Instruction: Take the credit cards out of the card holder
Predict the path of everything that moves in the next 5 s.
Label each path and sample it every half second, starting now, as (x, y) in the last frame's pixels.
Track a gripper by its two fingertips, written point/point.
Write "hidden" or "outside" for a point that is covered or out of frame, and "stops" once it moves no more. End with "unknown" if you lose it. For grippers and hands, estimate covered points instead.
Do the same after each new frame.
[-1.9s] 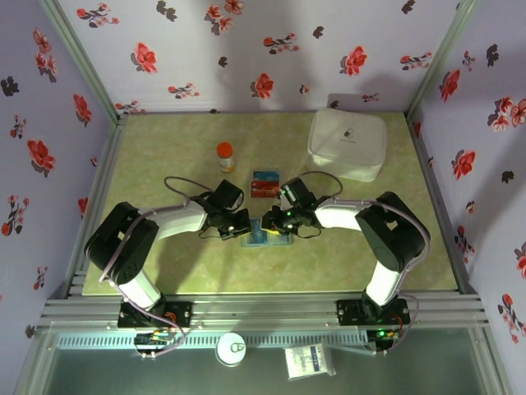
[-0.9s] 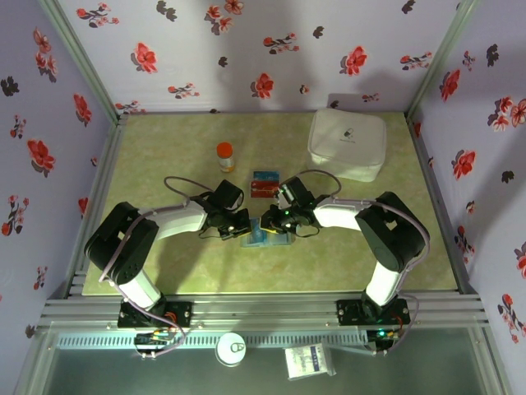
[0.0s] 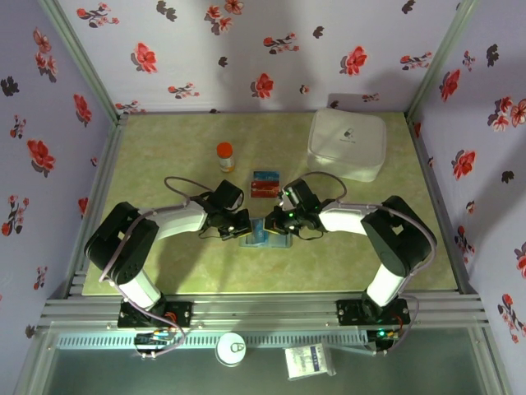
blue credit card: (259, 231) (259, 231) (261, 231) (266, 231) (270, 230) (271, 230) (271, 231) (270, 231) (272, 226) (276, 209) (276, 193)
robot's left gripper: (250, 227)/(250, 227) (249, 227)/(249, 227) (249, 228)/(249, 228) (249, 228)/(249, 228) (249, 228)/(249, 228) (246, 225)/(246, 225) (243, 232)/(245, 232) (246, 234)/(247, 234) (245, 234)/(247, 233) (236, 227)/(238, 226) (230, 231)/(231, 230)
robot's right gripper: (264, 224)/(265, 225) (264, 224)/(265, 225) (265, 224)/(265, 224) (267, 223)/(268, 223) (275, 223)/(275, 223) (274, 220)/(274, 220) (273, 223)/(273, 223) (270, 224)/(273, 225) (274, 226)/(275, 226) (276, 200)/(276, 200) (279, 185)/(279, 185)

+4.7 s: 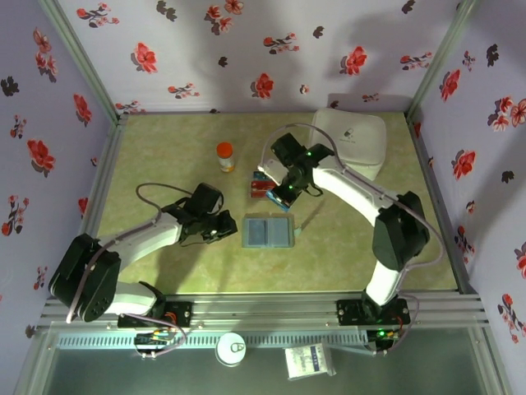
blue credit card: (278, 200) (275, 189) (272, 178) (269, 170) (267, 171) stops
robot's left gripper: (233, 227)/(235, 226) (229, 230)/(230, 230) (228, 230)/(230, 229) (227, 229)/(229, 229) (227, 229)/(228, 229) (227, 229)/(228, 229) (227, 229)/(228, 229) (234, 225)/(234, 225) (244, 227)/(244, 227) (246, 231)/(246, 231) (246, 232)/(246, 232)
robot's right gripper: (279, 195)/(279, 195) (276, 172)/(276, 172) (272, 166)/(272, 166) (269, 164)/(269, 164) (266, 164)/(266, 164) (264, 168)/(264, 167) (266, 164)/(266, 160) (270, 171)/(273, 167) (268, 201)/(272, 200) (264, 215)/(270, 215) (254, 223)/(259, 224)

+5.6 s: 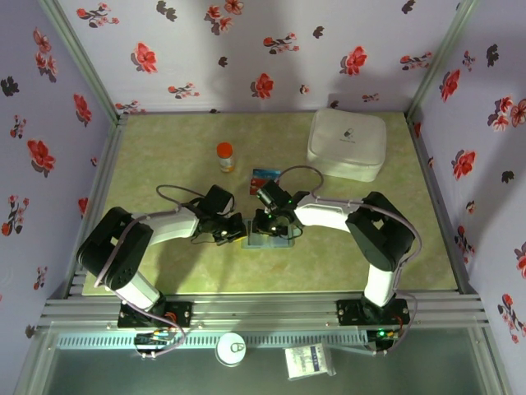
robot's left gripper: (246, 232)/(246, 232) (245, 232)/(245, 232) (245, 225)/(246, 225) (255, 227)/(259, 225) (257, 228)/(263, 225) (255, 228)/(261, 225) (255, 228)/(261, 225) (259, 226)/(263, 225) (255, 227)/(261, 224) (256, 227)/(262, 224) (261, 224)/(266, 222)
robot's right gripper: (254, 228)/(260, 229) (260, 228)/(265, 229) (266, 228)/(268, 229) stops

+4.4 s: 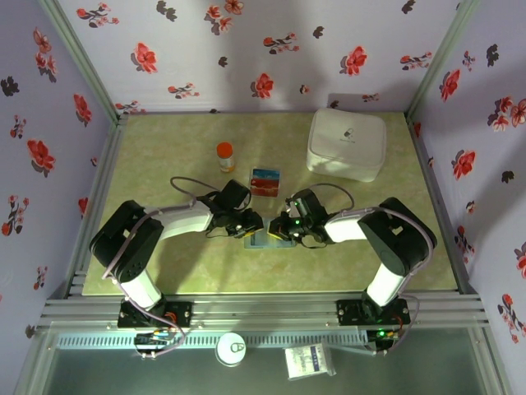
robot's left gripper: (255, 227)/(261, 224) (261, 224)/(265, 222) (267, 220)/(273, 217) (282, 226)/(288, 224) (285, 226)/(292, 224) (268, 218)/(274, 215) (245, 225)/(247, 224) (251, 226)/(251, 226) stops
robot's right gripper: (267, 228)/(268, 229) (267, 228)/(268, 229) (285, 209)/(287, 209) (305, 214)/(307, 215) (307, 217)/(308, 218) (294, 219)/(296, 220) (270, 219)/(273, 220) (266, 223)/(270, 224) stops

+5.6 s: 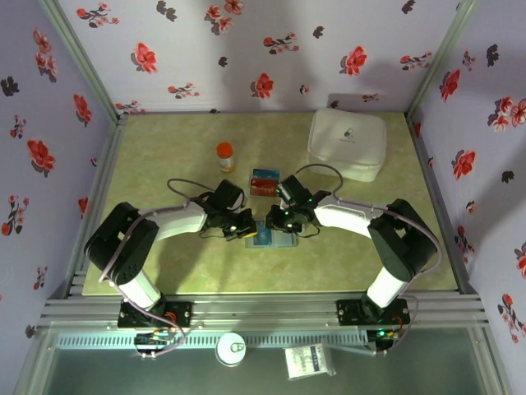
blue credit card: (262, 233) (262, 233) (262, 233) (262, 233) (262, 232) (262, 232) (263, 232) (263, 232) (268, 231) (273, 231) (277, 230)
robot's right gripper: (267, 223)/(272, 224) (267, 223)/(272, 224) (266, 227)/(272, 228) (265, 227)/(270, 228) (265, 228)/(269, 229) (266, 227)/(268, 228) (268, 227)/(271, 228) (268, 227)/(270, 227) (267, 226)/(268, 227) (274, 224)/(275, 224) (281, 223)/(282, 223)

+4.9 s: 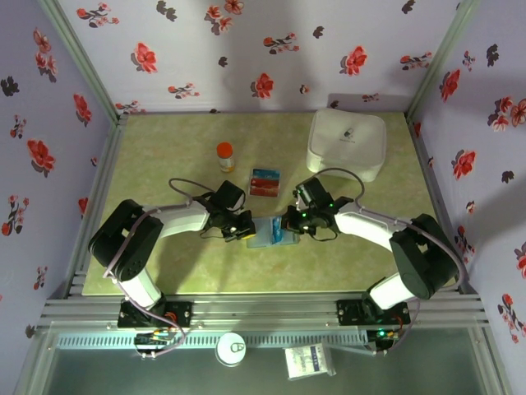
blue credit card: (277, 230) (276, 231) (275, 231) (275, 231) (278, 217) (274, 194) (271, 185) (267, 176) stops
robot's left gripper: (254, 230)/(254, 230) (254, 231)/(254, 231) (254, 231)/(254, 231) (254, 230)/(254, 230) (253, 229)/(253, 229) (245, 220)/(250, 218) (226, 218)/(234, 216) (216, 224)/(224, 221) (214, 225)/(221, 222) (203, 224)/(219, 218) (182, 209)/(211, 202)
robot's right gripper: (282, 223)/(283, 224) (277, 222)/(278, 222) (275, 225)/(277, 225) (275, 226)/(276, 226) (277, 211)/(278, 210) (274, 189)/(274, 189) (272, 163)/(272, 163) (267, 162)/(267, 162) (266, 166)/(267, 161) (273, 160)/(277, 152) (294, 175)/(316, 156)

